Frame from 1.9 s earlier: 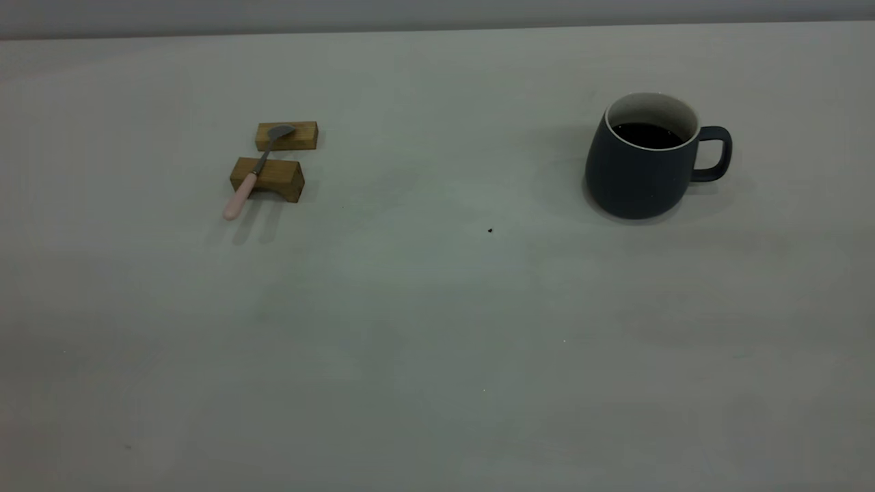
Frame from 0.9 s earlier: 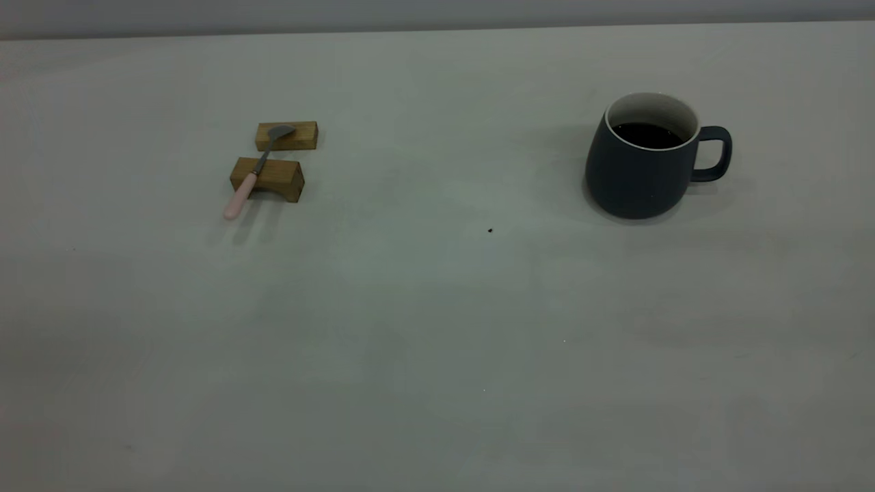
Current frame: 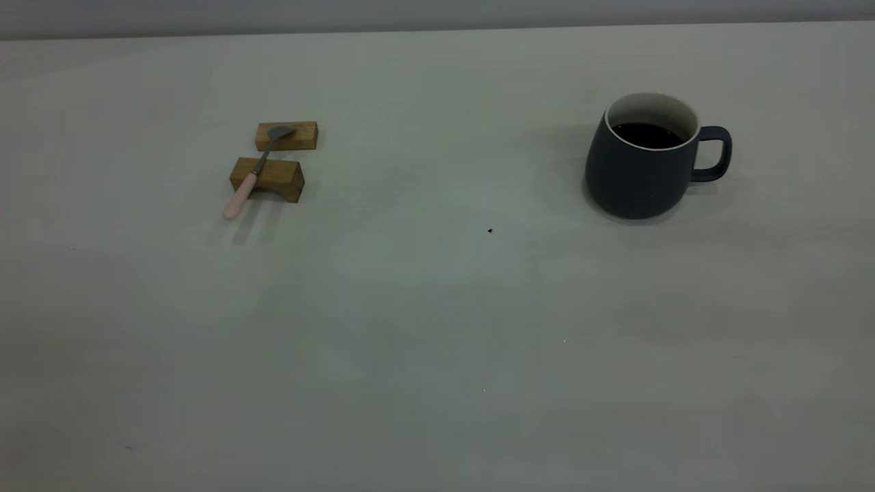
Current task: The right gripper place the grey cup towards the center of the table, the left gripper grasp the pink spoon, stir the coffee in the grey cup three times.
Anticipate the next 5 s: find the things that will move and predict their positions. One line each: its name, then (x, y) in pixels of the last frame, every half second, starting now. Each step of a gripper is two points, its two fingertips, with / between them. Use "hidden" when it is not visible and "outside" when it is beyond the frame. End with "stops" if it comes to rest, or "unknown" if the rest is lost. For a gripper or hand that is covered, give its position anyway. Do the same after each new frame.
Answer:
dark grey cup: (649, 156) (649, 156) (649, 156) (649, 156) (640, 155) (577, 161) (462, 163) (439, 163) stops
robot's right gripper: outside outside (842, 49)/outside (749, 133)/(746, 100) (714, 159)/(707, 127) (631, 173)/(624, 140) (506, 167)/(503, 133) (522, 119)/(528, 96) outside outside outside

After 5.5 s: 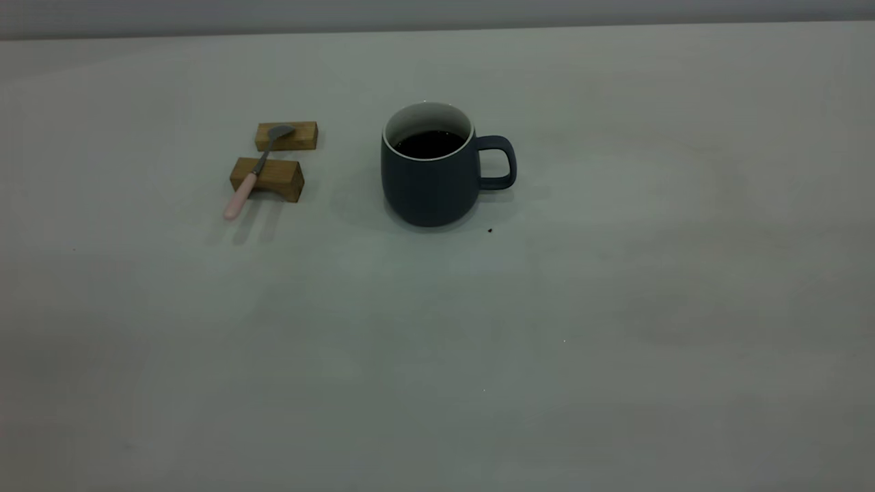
pink-handled spoon: (257, 172) (257, 172) (257, 172) (257, 172) (257, 172) (257, 172) (257, 172) (257, 172) (257, 172) (248, 149) (325, 78)
robot's left gripper: outside outside outside outside outside outside (110, 161)/(175, 159) (198, 178)/(254, 178) (211, 209)/(260, 209) (237, 191)/(252, 189) outside

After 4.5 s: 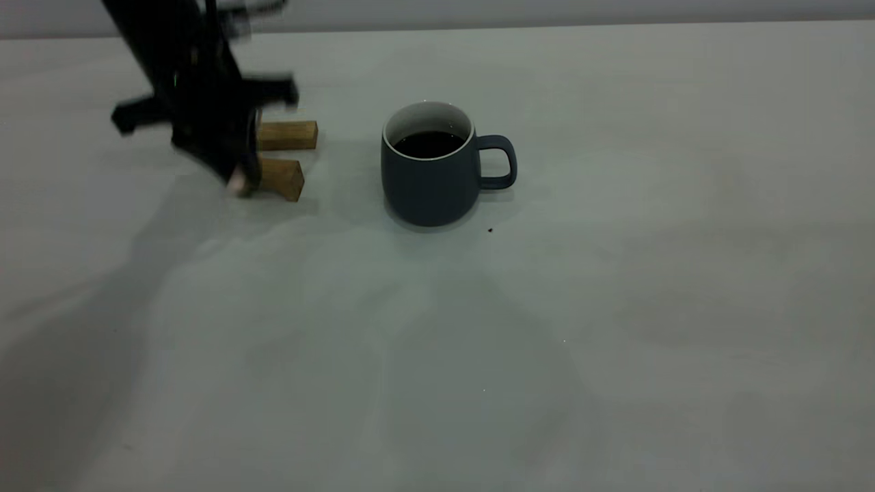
pink-handled spoon: (247, 148) (328, 75) (409, 3) (431, 45) (469, 109) (470, 109) (470, 108) (453, 111) (436, 116) (442, 128) (446, 146)
robot's left gripper: (238, 185)/(253, 183) outside outside outside (499, 72)/(496, 64) (455, 77)/(453, 70) (499, 60)/(496, 52) (444, 108)/(443, 101) (478, 77)/(475, 67) (486, 94)/(485, 83) (476, 130)/(479, 99)

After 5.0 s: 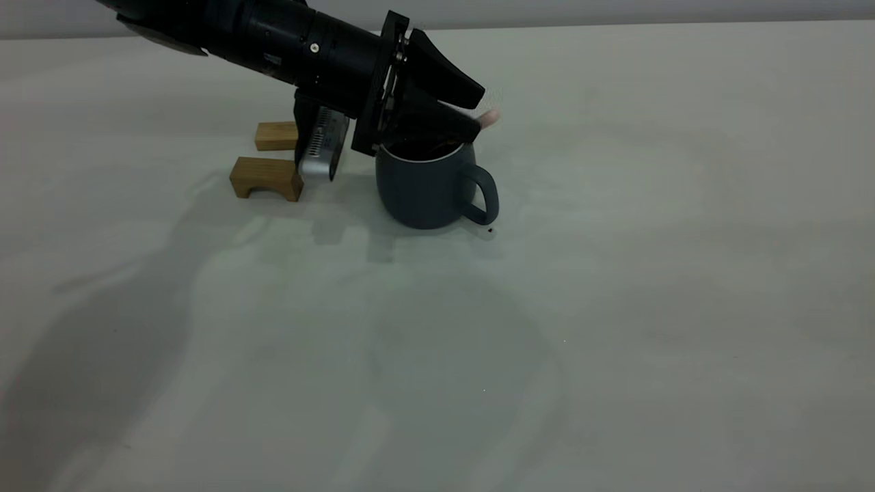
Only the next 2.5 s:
robot's left gripper: (474, 135)/(479, 99) (362, 97)/(407, 51) outside outside outside outside

